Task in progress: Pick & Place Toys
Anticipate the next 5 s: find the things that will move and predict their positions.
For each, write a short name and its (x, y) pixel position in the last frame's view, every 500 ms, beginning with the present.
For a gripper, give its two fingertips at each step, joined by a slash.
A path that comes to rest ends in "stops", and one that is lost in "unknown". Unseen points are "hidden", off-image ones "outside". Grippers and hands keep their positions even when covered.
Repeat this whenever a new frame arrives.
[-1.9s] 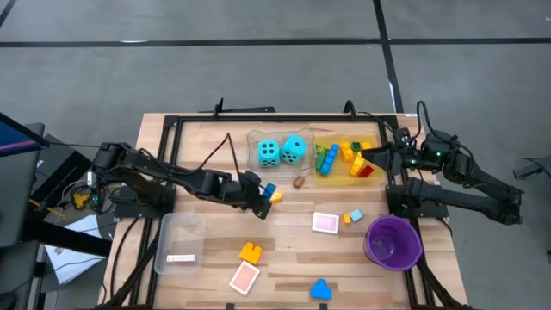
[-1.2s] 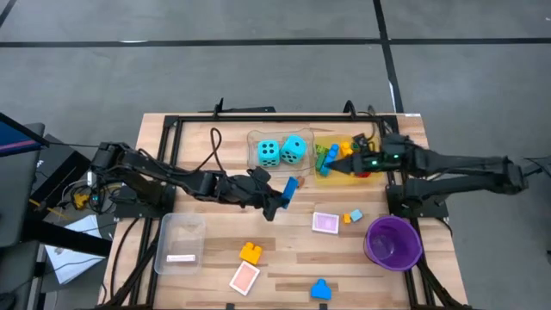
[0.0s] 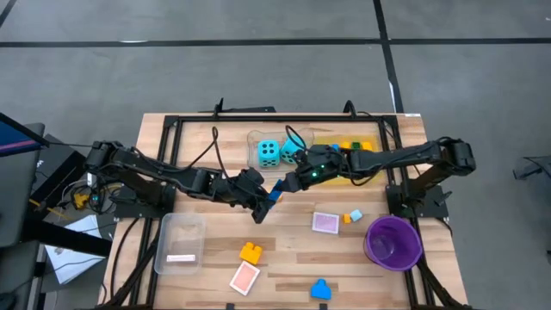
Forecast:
blue toy block: (275, 193) (275, 193) (277, 195) (298, 196) (331, 179) (345, 163) stops
robot's left gripper: (271, 197)/(275, 202) (271, 197)/(275, 202) (271, 197)/(275, 203) (258, 209)/(262, 216) (256, 210)/(259, 215) (259, 205)/(262, 210) stops
robot's right gripper: (273, 189)/(279, 187) (276, 188)/(279, 187) (276, 187)/(277, 187) (296, 196)/(297, 195) (335, 169)/(337, 168) (349, 153)/(351, 153) (342, 150)/(344, 150) (340, 151)/(342, 151) (340, 152)/(342, 151) (339, 150)/(344, 148) (343, 144)/(351, 142)

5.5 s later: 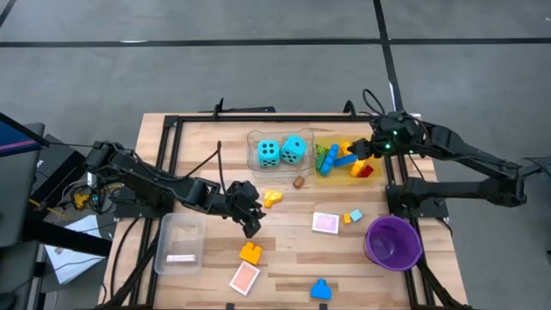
yellow sloped toy block: (273, 198) (273, 198) (273, 198) (272, 199) (271, 202) (269, 213) (268, 215) (269, 215) (273, 210) (286, 184) (280, 154)
brown wooden cylinder: (299, 182) (299, 182) (299, 182) (300, 183) (302, 185) (308, 188) (313, 192) (318, 195) (322, 198) (320, 198) (317, 195)
robot's left gripper: (262, 206)/(266, 213) (265, 195)/(277, 210) (277, 192)/(278, 211) (280, 186)/(278, 205) (277, 195)/(276, 213) (276, 206)/(274, 222) (270, 214)/(270, 225) (272, 216)/(273, 225) (277, 214)/(278, 222) (297, 173)/(299, 181) (286, 140)/(285, 147)
robot's right gripper: (347, 148)/(354, 147) (347, 149)/(354, 147) (347, 152)/(354, 150) (346, 158)/(353, 155) (346, 158)/(353, 155) (346, 158)/(353, 155) (346, 158)/(353, 155) (346, 158)/(353, 155) (346, 158)/(353, 155) (337, 161)/(341, 156) (314, 160)/(313, 151)

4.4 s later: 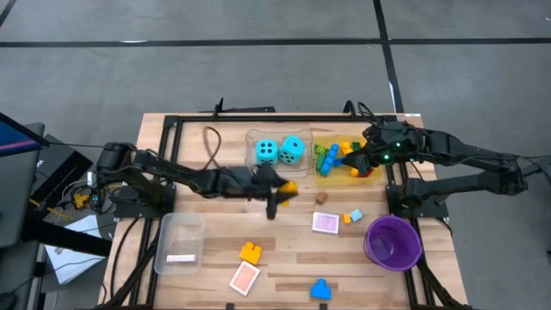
yellow sloped toy block: (288, 192) (281, 154) (275, 152) (276, 152) (279, 152) (280, 151) (282, 150) (285, 150) (289, 152) stops
robot's left gripper: (296, 186)/(298, 194) (288, 142)/(288, 149) (284, 139)/(281, 145) (284, 139)/(281, 144) (286, 139)/(285, 144) (287, 138)/(286, 144) (286, 137)/(286, 142) (299, 139)/(300, 145) (298, 141)/(299, 147) stops
robot's right gripper: (341, 161)/(346, 157) (320, 157)/(319, 149) (296, 162)/(292, 147) (286, 170)/(281, 149) (283, 166)/(282, 147) (283, 163)/(282, 146) (283, 164)/(282, 146) (283, 164)/(282, 146) (283, 168)/(282, 151) (283, 168)/(282, 152) (283, 168)/(282, 156)

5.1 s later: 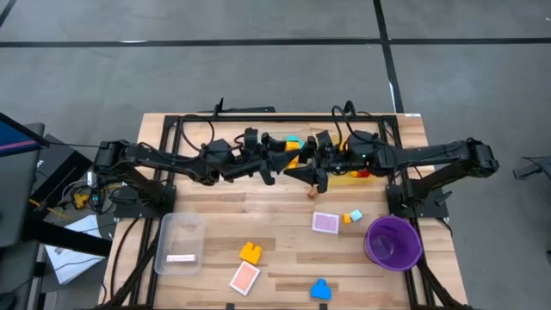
yellow sloped toy block: (292, 156) (291, 156) (293, 161) (306, 167) (345, 152) (368, 143) (368, 145) (368, 146) (367, 147) stops
robot's left gripper: (299, 143)/(300, 151) (285, 127)/(286, 136) (256, 144)/(257, 156) (254, 174)/(255, 185) (257, 175)/(258, 187) (260, 173)/(261, 184) (261, 172)/(263, 183) stops
robot's right gripper: (283, 169)/(282, 157) (283, 169)/(282, 158) (283, 174)/(283, 164) (300, 185)/(308, 178) (344, 171)/(356, 164) (363, 152)/(377, 149) (360, 152)/(373, 152) (359, 153)/(372, 153) (356, 151)/(370, 152) stops

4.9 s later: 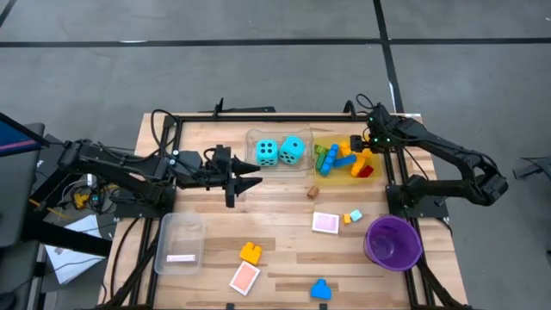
robot's left gripper: (261, 169)/(263, 179) (261, 170)/(263, 180) (261, 171)/(263, 181) (261, 171)/(263, 182) (262, 178)/(262, 190) (262, 181)/(261, 194) (262, 184)/(260, 198) (253, 201)/(252, 218) (258, 206)/(255, 233) (266, 238)/(259, 262) (254, 239)/(247, 260)
robot's right gripper: (353, 148)/(369, 150) (355, 145)/(372, 147) (357, 145)/(367, 146) (355, 145)/(356, 145) (339, 151)/(344, 152) (322, 168)/(329, 172) (310, 189)/(314, 189) (313, 193)/(316, 190) stops

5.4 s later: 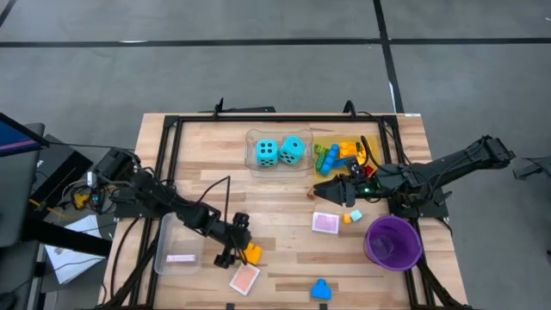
yellow two-stud toy block: (251, 253) (251, 254) (252, 252) (254, 247) (260, 227) (269, 196) (273, 186) stops
robot's left gripper: (251, 240)/(243, 260) (255, 244)/(246, 264) (254, 241)/(247, 259) (253, 242)/(248, 256) (262, 221)/(259, 237) (270, 184)/(272, 200) (272, 178)/(275, 195) stops
robot's right gripper: (314, 193)/(314, 187) (313, 193)/(314, 188) (313, 193)/(314, 188) (313, 193)/(314, 188) (313, 187)/(315, 184) (300, 185)/(305, 186) (275, 190)/(280, 192) (268, 189)/(275, 191) stops

